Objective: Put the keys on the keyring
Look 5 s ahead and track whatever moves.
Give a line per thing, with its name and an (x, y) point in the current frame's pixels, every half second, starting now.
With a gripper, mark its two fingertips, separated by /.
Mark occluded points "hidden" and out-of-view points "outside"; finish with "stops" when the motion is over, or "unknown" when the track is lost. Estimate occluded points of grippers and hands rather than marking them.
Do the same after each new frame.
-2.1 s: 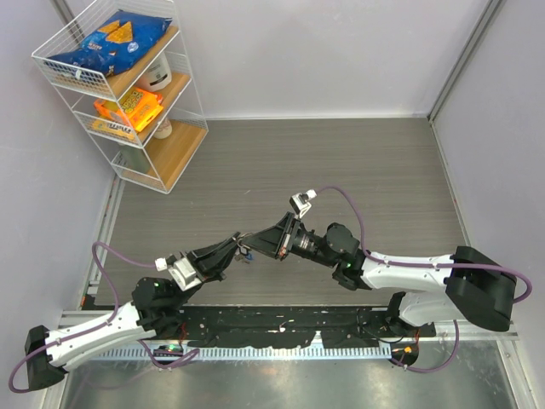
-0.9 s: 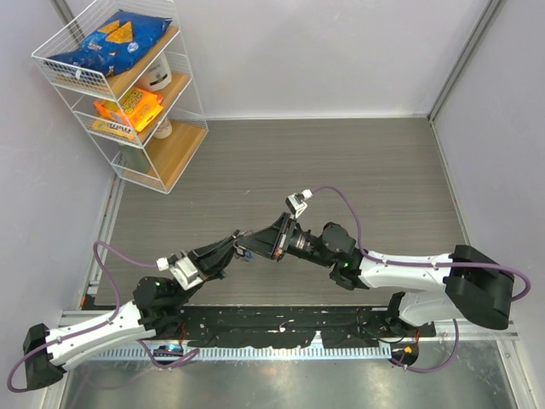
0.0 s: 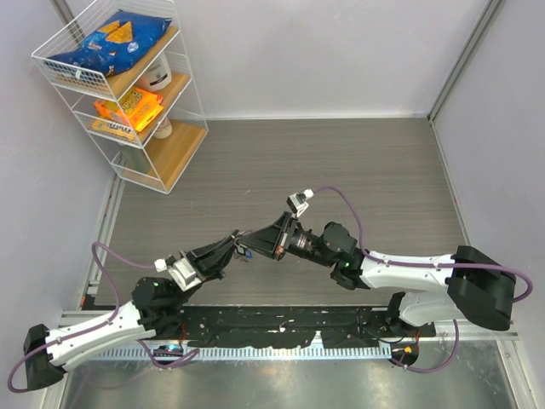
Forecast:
keyring with keys and blue tag: (243, 246) (243, 245) (240, 243) (242, 246) (249, 252) (252, 251) (249, 247) (245, 247) (238, 241) stops
black-headed key: (240, 247) (239, 246) (236, 243) (239, 241) (246, 234) (251, 226) (262, 229) (277, 240) (277, 242) hidden hidden
robot's left gripper: (241, 234)/(241, 235) (241, 234)/(241, 234) (238, 231)/(238, 232) (242, 234)/(243, 234) (254, 246)/(254, 247) (252, 243)/(253, 244) (246, 238)/(247, 238) (243, 232)/(244, 233) (238, 220)/(239, 221) (235, 221)/(236, 222) (237, 224)/(238, 225)
robot's right gripper: (241, 238)/(241, 238) (241, 237)/(241, 237) (237, 234)/(237, 234) (241, 233)/(241, 233) (246, 222)/(246, 222) (255, 220)/(255, 221) (277, 214)/(277, 213) (279, 229)/(279, 229) (264, 233)/(264, 232) (247, 233)/(247, 233) (259, 232)/(259, 232)

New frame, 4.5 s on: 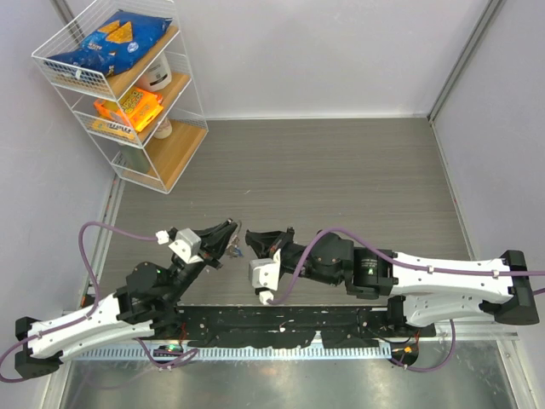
keyring with keys and blue tag: (234, 242) (238, 244) (239, 245) (240, 246) (245, 247) (246, 249) (245, 249) (246, 250) stops
black-headed key: hidden hidden (252, 231) (246, 238) (250, 242) (250, 241) (248, 242) stops
robot's left gripper: (235, 221)/(235, 222) (237, 225)/(238, 225) (239, 227)/(240, 228) (239, 229)/(240, 229) (244, 233)/(244, 234) (245, 236)/(246, 237) (246, 237)/(246, 237) (247, 239)/(248, 240) stops
robot's right gripper: (248, 234)/(248, 233) (259, 232)/(259, 232) (250, 234)/(250, 234) (246, 247)/(246, 247) (247, 247)/(247, 247) (246, 247)/(246, 247) (243, 250)/(242, 250) (240, 252)/(240, 252) stops

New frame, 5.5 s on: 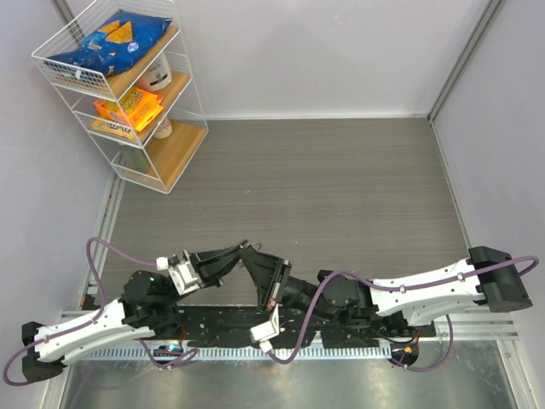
keyring with keys and blue tag: (250, 253) (254, 264) (258, 275) (264, 294) (268, 299) (271, 289) (278, 280) (283, 271) (288, 253) (289, 237) (281, 238)
black-headed key: (245, 246) (252, 255) (259, 264) (271, 286) (279, 290) (284, 278) (290, 267) (294, 257) (300, 241) (291, 219) (283, 216)
robot's left gripper: (250, 246)/(250, 246) (257, 261)/(257, 262) (264, 267)/(264, 267) (267, 267)/(268, 268) (266, 300)/(266, 301) (275, 275)/(275, 276) (282, 264)/(282, 265) (283, 262)/(283, 263) (243, 225)/(251, 239) (234, 230)/(245, 240) (236, 235)/(246, 246)
robot's right gripper: (241, 249)/(241, 249) (252, 252)/(252, 252) (259, 249)/(262, 232) (280, 241)/(293, 215) (314, 216)/(336, 195) (307, 261)/(318, 234) (291, 291)/(294, 262) (286, 270)/(286, 269) (300, 247)/(301, 246) (295, 227)/(295, 226) (285, 232)/(286, 231)

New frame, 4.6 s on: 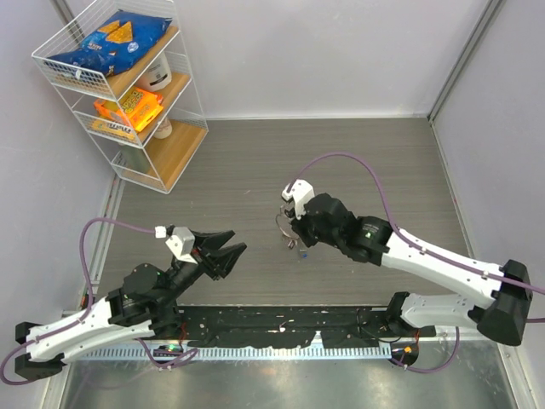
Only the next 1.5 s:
keyring with keys and blue tag: (290, 232) (278, 240) stops
black-headed key: (288, 213) (281, 218) (274, 225) (273, 225)
robot's left gripper: (235, 232)/(245, 243) (236, 236)/(246, 246) (232, 238)/(244, 249) (218, 222)/(245, 242)
robot's right gripper: (295, 227)/(296, 226) (283, 232)/(286, 230) (282, 223)/(301, 218) (309, 193)/(338, 184)

